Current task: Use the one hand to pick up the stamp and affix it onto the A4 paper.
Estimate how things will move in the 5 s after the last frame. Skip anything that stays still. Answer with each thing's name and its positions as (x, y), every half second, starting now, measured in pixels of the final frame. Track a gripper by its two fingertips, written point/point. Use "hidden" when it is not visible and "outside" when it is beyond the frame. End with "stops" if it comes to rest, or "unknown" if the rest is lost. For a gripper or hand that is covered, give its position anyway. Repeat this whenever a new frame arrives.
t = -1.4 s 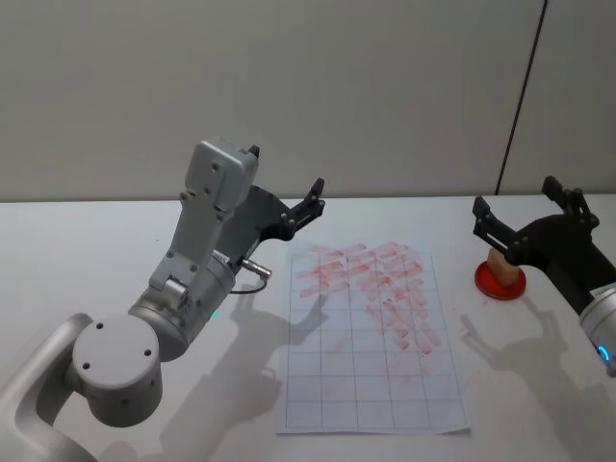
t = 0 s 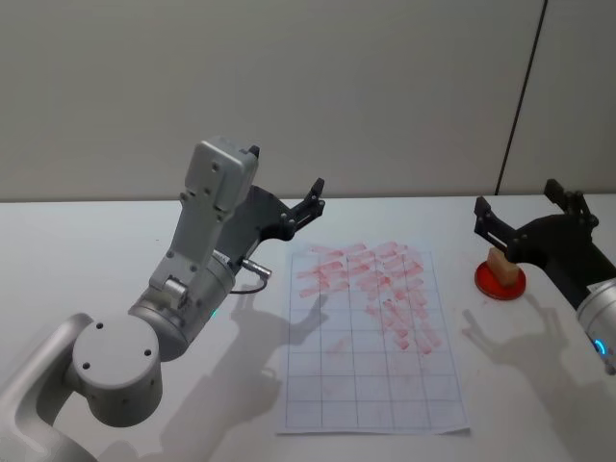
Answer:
wooden stamp: (502, 267) (502, 267) (502, 267) (502, 267) (502, 267) (502, 267) (502, 270) (505, 273) (476, 253) (446, 233) (408, 241)
robot's right gripper: (480, 206)/(545, 189) (492, 212)/(555, 197) (489, 231)/(548, 217) (481, 250)/(537, 237) (483, 261)/(520, 252) (492, 264)/(504, 261) (493, 271)/(505, 269) (496, 276)/(509, 273) (493, 233)/(506, 230) (453, 202)/(466, 198) (397, 243)/(410, 237)

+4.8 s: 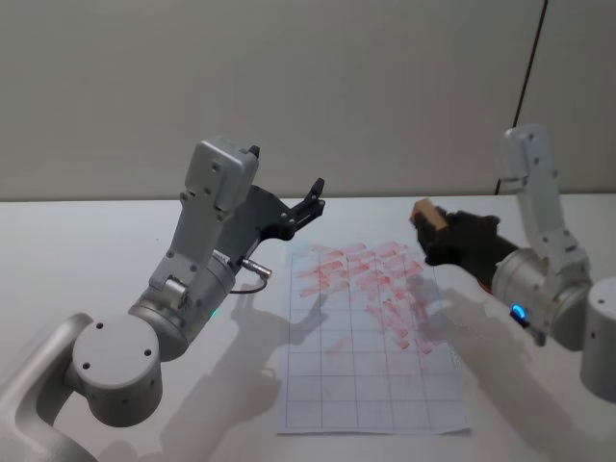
wooden stamp: (428, 221) (395, 267) (382, 302) (377, 319) (375, 324) (382, 315) (413, 270) (444, 225) (475, 222) (506, 248) (510, 262)
robot's right gripper: (417, 223)/(430, 218) (380, 271)/(392, 265) (374, 305)/(385, 298) (367, 326)/(377, 318) (368, 334)/(378, 326) (372, 326)/(383, 318) (380, 250)/(392, 244) (424, 204)/(437, 199) (476, 224)/(490, 221) (496, 249)/(509, 245) (498, 264)/(516, 259)

